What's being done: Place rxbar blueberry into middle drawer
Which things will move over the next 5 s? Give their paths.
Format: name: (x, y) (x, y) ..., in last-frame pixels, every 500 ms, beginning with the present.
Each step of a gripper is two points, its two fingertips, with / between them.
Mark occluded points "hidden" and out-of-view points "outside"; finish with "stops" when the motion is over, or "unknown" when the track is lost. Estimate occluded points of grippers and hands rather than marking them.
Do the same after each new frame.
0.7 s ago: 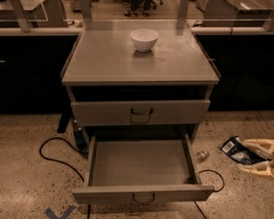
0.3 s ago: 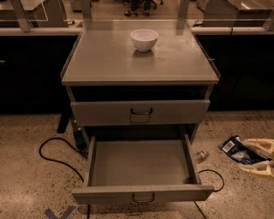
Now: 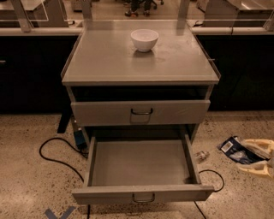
dark blue snack bar: (243, 153) (207, 169) (174, 180) (153, 182) (151, 177) (150, 173) (152, 167) (154, 161) (154, 164) (154, 169) (155, 170)
robot gripper: (237, 167)/(241, 142) (204, 182)/(206, 159) (173, 191)/(174, 170) (153, 192)/(153, 173) (150, 188)/(152, 169) (149, 183)/(152, 165) (150, 176)/(153, 160) (150, 169)/(155, 155) (151, 170)/(155, 156) (151, 175)/(155, 162) (152, 177)/(155, 164)

